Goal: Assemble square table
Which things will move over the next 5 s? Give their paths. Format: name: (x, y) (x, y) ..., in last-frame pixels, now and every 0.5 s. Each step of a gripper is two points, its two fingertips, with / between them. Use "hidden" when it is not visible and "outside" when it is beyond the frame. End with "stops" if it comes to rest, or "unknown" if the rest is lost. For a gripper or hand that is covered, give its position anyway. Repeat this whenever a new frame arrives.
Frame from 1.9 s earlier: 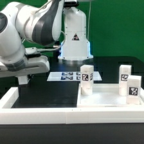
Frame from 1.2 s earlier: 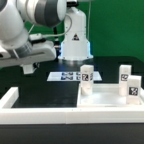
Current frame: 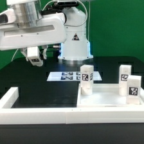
white table leg with tags: (35, 56) (33, 57) (35, 53) (43, 50) (56, 50) (65, 57) (73, 63) (78, 69) (81, 74) (85, 81) (86, 86)
gripper: (31, 61)/(41, 59) (30, 61)/(39, 61) (29, 56)/(39, 57) (35, 53)/(45, 53) (58, 55)/(70, 55) (57, 60)/(69, 61) (67, 66)/(79, 66) (74, 74)/(87, 74) (72, 76)/(84, 77) (80, 83)/(93, 83) (79, 90)/(91, 91)

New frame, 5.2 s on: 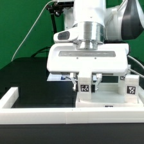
gripper: (79, 92)/(91, 92) (80, 91)/(92, 92) (79, 92)/(91, 92) (73, 93)/(98, 94) (71, 81)/(98, 81) (65, 75)/(92, 75) (66, 77)/(93, 76) (74, 84)/(100, 81) (67, 85)/(93, 83) (67, 85)/(93, 84) (74, 85)/(95, 84)

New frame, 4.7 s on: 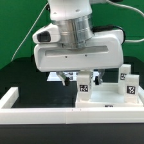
white table leg with tags: (84, 87) (84, 87) (85, 86) (88, 85) (89, 85) (88, 85) (90, 85) stops
white table leg with tags: (87, 79) (87, 79) (87, 79) (86, 78) (85, 78) stops
white table leg with tags: (124, 79) (124, 79) (123, 79) (122, 78) (121, 77) stops
white table leg with tags: (132, 89) (132, 89) (132, 88) (133, 87) stops
gripper: (69, 85)/(95, 84) (77, 85)/(91, 85) (78, 85)/(90, 85) (83, 81)/(94, 82) (84, 83)/(95, 83) (84, 83)/(94, 84) (88, 83)/(94, 84) (94, 83)/(94, 85) (87, 81)/(97, 84) (83, 82)/(102, 84) (81, 82)/(107, 83)

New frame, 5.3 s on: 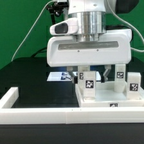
gripper: (77, 83)/(102, 82) (84, 83)/(95, 83) (84, 83)/(95, 83) (86, 83)/(93, 84) (88, 82)/(91, 85) (86, 81)/(95, 86) (82, 83)/(103, 85) (80, 84)/(105, 84) (79, 85)/(101, 84) (84, 85)/(96, 84) (84, 84)/(93, 85)

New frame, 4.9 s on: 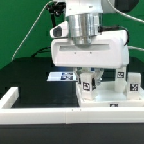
gripper: (84, 84)/(94, 85) (88, 84)/(93, 87) (89, 84)/(92, 87) (85, 82)/(98, 87) (81, 83)/(103, 86) (79, 84)/(105, 84) (82, 84)/(98, 84) (84, 84)/(96, 84) (84, 84)/(94, 85) (88, 83)/(93, 86) (88, 82)/(95, 88)

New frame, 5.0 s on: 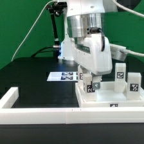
gripper: (88, 82)/(95, 88) (81, 83)/(101, 86) (78, 84)/(104, 84) (76, 85)/(102, 83) (83, 85)/(95, 84) (83, 84)/(94, 85) (88, 84)/(94, 86) (89, 84)/(92, 87) (82, 83)/(99, 88) (81, 84)/(106, 86) (78, 85)/(104, 84)

